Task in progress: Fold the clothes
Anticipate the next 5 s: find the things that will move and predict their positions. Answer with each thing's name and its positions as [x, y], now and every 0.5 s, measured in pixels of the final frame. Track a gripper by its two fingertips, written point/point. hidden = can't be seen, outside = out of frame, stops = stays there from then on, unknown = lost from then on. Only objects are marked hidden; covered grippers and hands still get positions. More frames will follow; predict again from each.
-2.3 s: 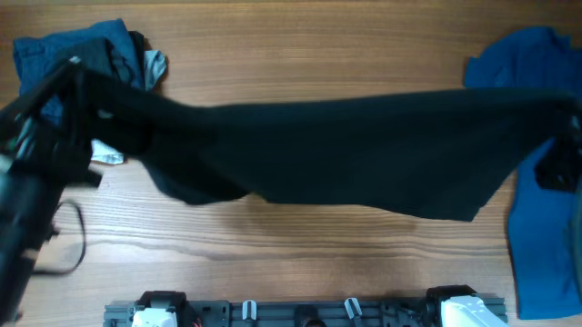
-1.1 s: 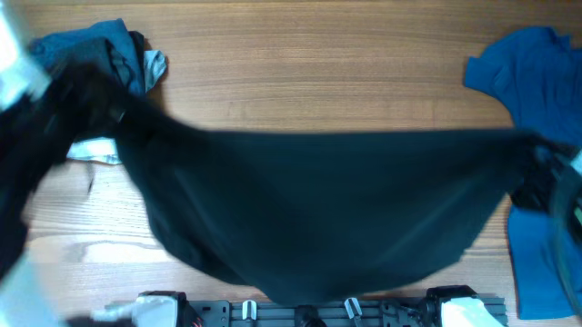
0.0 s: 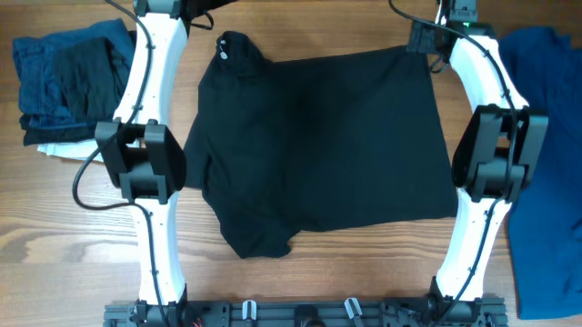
robot's left gripper: outside [175, 14]/[175, 14] [184, 47]/[184, 47] [202, 74]/[202, 74] [222, 57]/[222, 57] [229, 65]/[236, 64] [240, 46]/[250, 46] [242, 60]/[256, 61] [238, 54]/[253, 57] [244, 54]/[261, 57] [252, 51]/[264, 53]
robot's right gripper: [418, 35]/[459, 38] [434, 21]/[434, 21] [410, 51]/[410, 51] [410, 42]/[410, 42] [404, 62]/[405, 62] [406, 64]/[406, 64] stops

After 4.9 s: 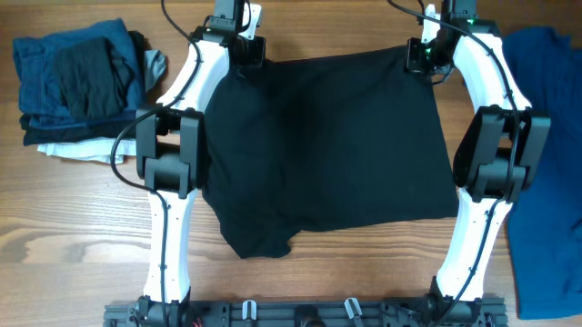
robot's left gripper: [252, 51]/[264, 53] [253, 51]/[266, 53] [251, 52]/[262, 54] [257, 53]/[257, 53] [259, 31]/[259, 31] [254, 24]/[271, 25] [202, 45]/[220, 38] [214, 56]/[216, 55] [223, 58]/[225, 57] [234, 52]/[238, 50] [242, 42]/[252, 37]

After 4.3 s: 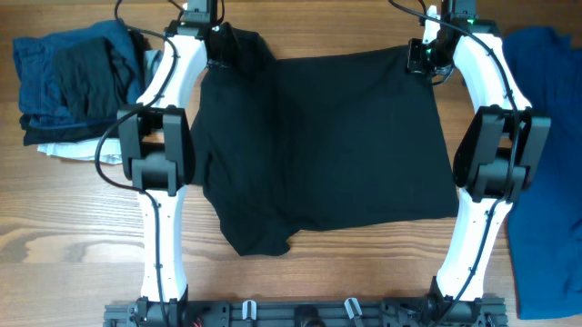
robot's left gripper: [227, 50]/[231, 48] [239, 43]/[246, 40] [239, 43]/[254, 37] [154, 26]/[198, 8] [161, 107]/[211, 91] [180, 167]/[209, 156] [199, 185]/[199, 185] [191, 171]/[191, 171] [184, 146]/[184, 146] [177, 101]/[177, 101] [221, 97]/[221, 97]
robot's right gripper: [411, 66]/[411, 66] [411, 63]/[412, 63] [428, 46]/[441, 48] [460, 63]/[482, 68] [453, 116]/[482, 127] [428, 167]/[454, 178] [430, 178]/[430, 179] [425, 178]/[425, 179] [426, 151]/[427, 152] [436, 122]/[439, 123] [411, 72]/[411, 72]

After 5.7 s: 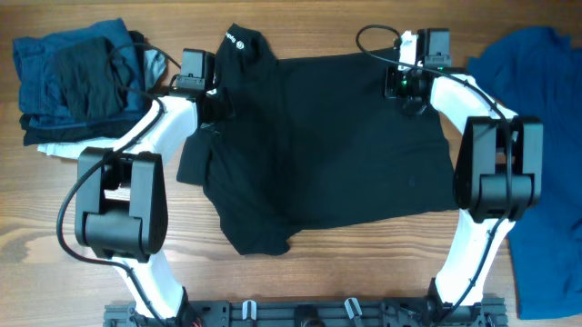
robot's left gripper: [221, 110]/[221, 110] [191, 125]/[191, 125] [198, 122]/[198, 122] [200, 124]/[200, 124] [212, 120]/[215, 120] [200, 120]/[207, 117] [193, 129]/[207, 127] [191, 136]/[195, 135] [161, 150]/[167, 148] [151, 108]/[170, 98] [196, 148]/[215, 141]
robot's right gripper: [388, 81]/[388, 81] [388, 84]/[389, 84] [390, 87]/[391, 87] [390, 87]/[391, 87] [391, 88]/[391, 88] [391, 88]/[391, 88] [391, 89]/[392, 89] [391, 89]/[392, 89] [390, 89]/[392, 89] [404, 88]/[410, 89] [430, 154]/[469, 171]

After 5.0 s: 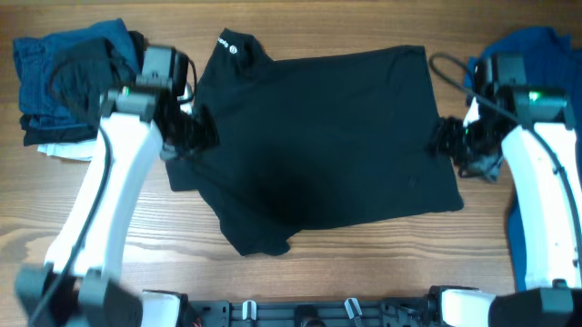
robot's left gripper: [196, 148]/[215, 141] [211, 174]/[234, 165] [205, 172]/[243, 157] [204, 172]/[243, 157] [204, 172]/[244, 156] [203, 171]/[244, 156] [203, 171]/[244, 155] [202, 171]/[245, 154] [203, 168]/[245, 152] [202, 167]/[244, 151] [193, 193]/[236, 176]
robot's right gripper: [430, 154]/[469, 171] [448, 197]/[470, 217] [448, 190]/[464, 206] [441, 196]/[454, 209] [446, 201]/[449, 203] [440, 197]/[450, 206] [442, 206]/[458, 220] [451, 193]/[472, 210] [444, 205]/[467, 225] [448, 206]/[456, 213] [452, 207]/[452, 207]

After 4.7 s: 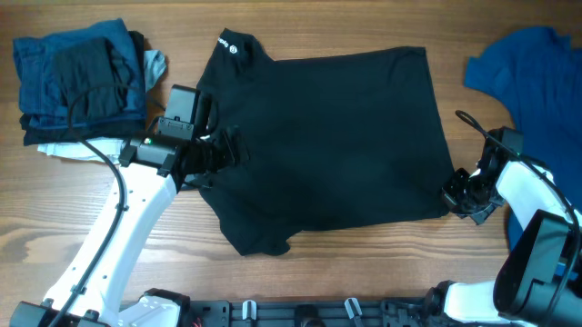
robot's left gripper: [200, 164]/[242, 148] [199, 214]/[241, 198] [218, 249]/[248, 238] [233, 251]/[253, 243] [241, 246]/[241, 246] [226, 249]/[251, 240] [241, 251]/[241, 251] [230, 255]/[252, 245] [235, 250]/[249, 243] [234, 243]/[234, 243] [205, 213]/[205, 213]
robot's right gripper: [451, 207]/[451, 207] [452, 207]/[452, 207] [451, 206]/[453, 208] [452, 207]/[453, 207] [457, 204]/[457, 205] [458, 203]/[458, 203] [458, 203]/[458, 203] [458, 203]/[458, 203] [458, 202]/[458, 203] [461, 199]/[462, 199] [469, 190]/[470, 190]

